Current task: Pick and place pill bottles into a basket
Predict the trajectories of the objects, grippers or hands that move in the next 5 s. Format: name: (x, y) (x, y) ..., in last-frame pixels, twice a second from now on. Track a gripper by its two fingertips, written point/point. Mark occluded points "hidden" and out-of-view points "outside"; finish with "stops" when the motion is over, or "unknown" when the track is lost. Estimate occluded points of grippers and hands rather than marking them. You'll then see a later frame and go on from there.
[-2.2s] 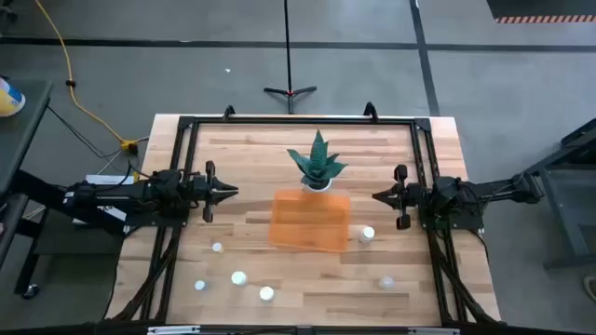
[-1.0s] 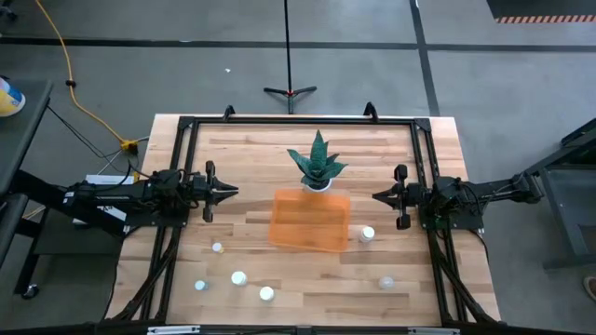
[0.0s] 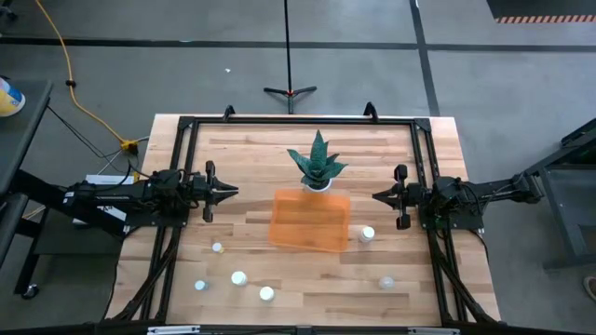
robot's right gripper: (373, 196)/(373, 196) (373, 196)/(373, 196) (373, 196)/(373, 196) (373, 196)/(373, 196) (375, 198)/(375, 198) (374, 192)/(374, 189) (371, 211)/(367, 193) (362, 224)/(362, 207) (364, 243)/(364, 226) stops

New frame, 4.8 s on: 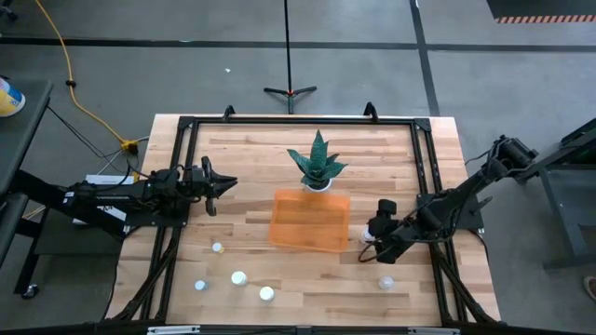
white pill bottle: (366, 234) (366, 234) (366, 234) (360, 227) (349, 214) (339, 202) (336, 204) (334, 206) stops
robot's right gripper: (366, 241)/(367, 225) (365, 242)/(366, 226) (365, 242)/(366, 228) (365, 240)/(365, 230) (358, 231)/(358, 221) (336, 207)/(336, 197) (332, 212)/(331, 203) (332, 214)/(332, 203) (342, 214)/(341, 199) (373, 262)/(372, 246) (385, 288)/(382, 271)

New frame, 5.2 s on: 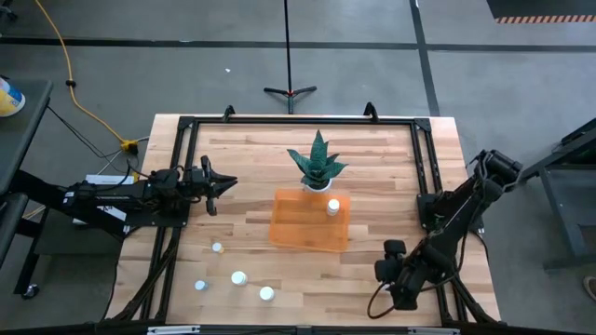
robot's right gripper: (387, 289)/(384, 273) (384, 287)/(382, 270) (386, 291)/(384, 276) (386, 290)/(384, 274) (386, 288)/(385, 278) (370, 277)/(369, 268) (339, 239)/(336, 230) (331, 230)/(328, 222) (333, 233)/(331, 224) (337, 228)/(335, 217) (358, 219)/(357, 212)

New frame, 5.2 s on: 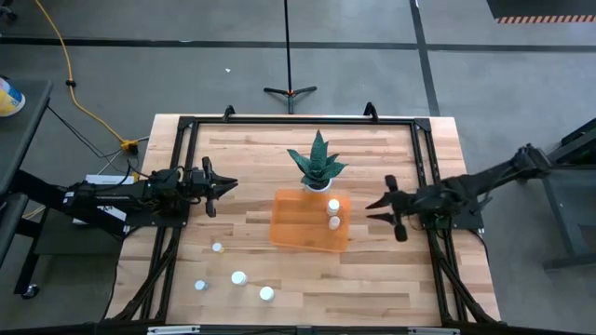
robot's left gripper: (237, 180)/(238, 185) (237, 180)/(238, 185) (237, 180)/(238, 185) (237, 180)/(238, 185) (220, 167)/(215, 188) (247, 162)/(246, 181) (261, 184)/(265, 199) (223, 218)/(235, 228) (204, 240)/(218, 248) (207, 245)/(220, 254) (208, 243)/(220, 251)
robot's right gripper: (366, 216)/(366, 209) (370, 204)/(370, 204) (371, 197)/(371, 197) (373, 196)/(373, 195) (372, 198)/(372, 197) (372, 198)/(372, 198) (371, 195)/(371, 195) stops

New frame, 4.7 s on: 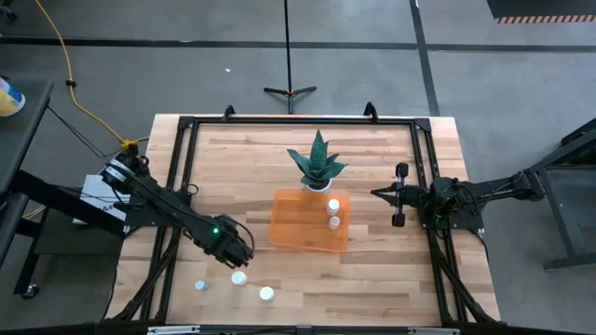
robot's left gripper: (209, 244)/(221, 253) (210, 242)/(221, 251) (213, 242)/(225, 251) (216, 242)/(227, 252) (214, 242)/(224, 252) (215, 244)/(225, 254) (217, 246)/(223, 253) (218, 243)/(224, 252) (224, 240)/(229, 249) (251, 217)/(255, 226) (274, 212)/(277, 221)

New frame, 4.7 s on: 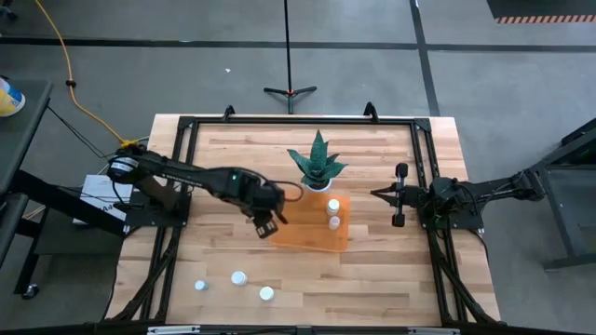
robot's left gripper: (264, 210)/(269, 219) (277, 215)/(280, 225) (279, 216)/(283, 227) (275, 214)/(279, 225) (247, 249)/(252, 261) (200, 277)/(209, 287) (197, 275)/(208, 284) (194, 275)/(211, 289) (193, 281)/(208, 295) (194, 280)/(207, 294) (194, 284)/(201, 293)

